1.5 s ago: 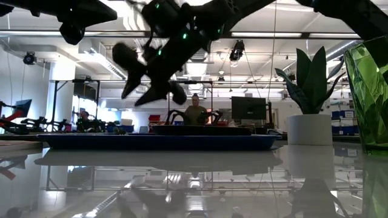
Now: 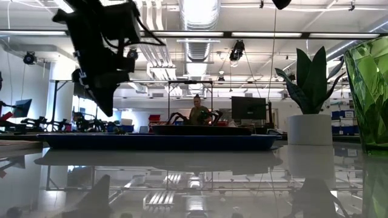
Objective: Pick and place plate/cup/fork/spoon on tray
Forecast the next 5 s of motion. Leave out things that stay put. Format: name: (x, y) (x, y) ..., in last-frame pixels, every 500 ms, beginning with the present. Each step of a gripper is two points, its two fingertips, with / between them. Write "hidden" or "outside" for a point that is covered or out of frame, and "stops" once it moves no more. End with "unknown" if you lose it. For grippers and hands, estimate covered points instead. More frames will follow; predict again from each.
robot's left gripper: (111, 114)/(111, 114) (120, 120)/(120, 120) (125, 131)/(125, 131) (132, 132)/(132, 132) (126, 135)/(126, 135) (127, 135)/(127, 135) (129, 136)/(129, 136) (137, 122)/(137, 122) (144, 101)/(144, 101) (147, 115)/(147, 115) (145, 135)/(145, 135)

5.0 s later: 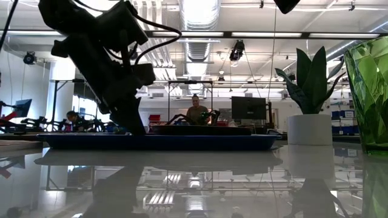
robot's left gripper: (145, 135)/(145, 135) (135, 139)/(135, 139) (141, 112)/(141, 112) (139, 104)/(139, 104) (141, 123)/(141, 123) (145, 126)/(145, 126) (143, 135)/(143, 135) (141, 135)/(141, 135) (140, 135)/(140, 135) (141, 132)/(141, 132) (148, 100)/(148, 100)

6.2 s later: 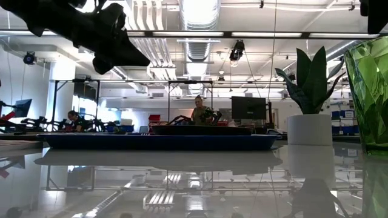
green faceted cup: (377, 96) (377, 96) (377, 96) (370, 85) (318, 52) (231, 45) (185, 58) (169, 75) (163, 93) (162, 104) (162, 107)
robot's left gripper: (146, 60)/(146, 60) (146, 60)/(146, 60) (146, 60)/(146, 60) (146, 60)/(146, 60) (142, 43)/(142, 43) (130, 17)/(130, 17) (121, 15)/(121, 15) (114, 12)/(114, 12) stops
robot's right gripper: (365, 43)/(365, 44) (355, 39)/(357, 49) (366, 69)/(365, 71) (372, 65)/(372, 65) (317, 21)/(317, 21) (219, 14)/(219, 14) (180, 43)/(180, 43) (168, 50)/(168, 50) (161, 78)/(161, 78) (161, 88)/(161, 88) (161, 89)/(161, 89)

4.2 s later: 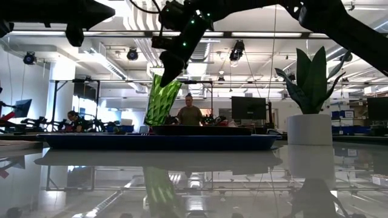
green faceted cup: (162, 101) (161, 105) (163, 109) (162, 111) (159, 111) (157, 111) (153, 111) stops
robot's left gripper: (114, 12)/(114, 12) (114, 12)/(114, 12) (113, 12)/(113, 12) (113, 11)/(113, 11) (113, 11)/(113, 11) (113, 11)/(113, 11) (113, 11)/(113, 11) (113, 11)/(113, 11) (116, 14)/(116, 14) (120, 3)/(120, 3) outside
robot's right gripper: (161, 84)/(161, 84) (161, 88)/(161, 88) (162, 91)/(162, 91) (161, 94)/(161, 93) (159, 92)/(161, 91) (156, 89)/(158, 88) (154, 83)/(157, 82) (158, 56)/(161, 57) (164, 41)/(165, 44) (189, 5)/(188, 10) (238, 9)/(236, 13)

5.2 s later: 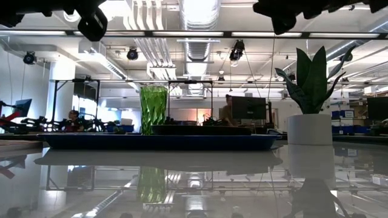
robot's left gripper: outside outside outside (102, 16)/(102, 16) (89, 16)/(89, 16) (91, 20)/(91, 20) (94, 32)/(94, 32) (96, 40)/(96, 40) (97, 49)/(97, 49) (98, 59)/(98, 59) (99, 70)/(99, 70)
robot's right gripper: (249, 8)/(247, 12) (277, 3)/(274, 6) (280, 16)/(279, 17) (289, 18)/(288, 19) (301, 15)/(300, 16) (309, 26)/(307, 27) (300, 60)/(299, 61) (298, 66)/(298, 67) stops

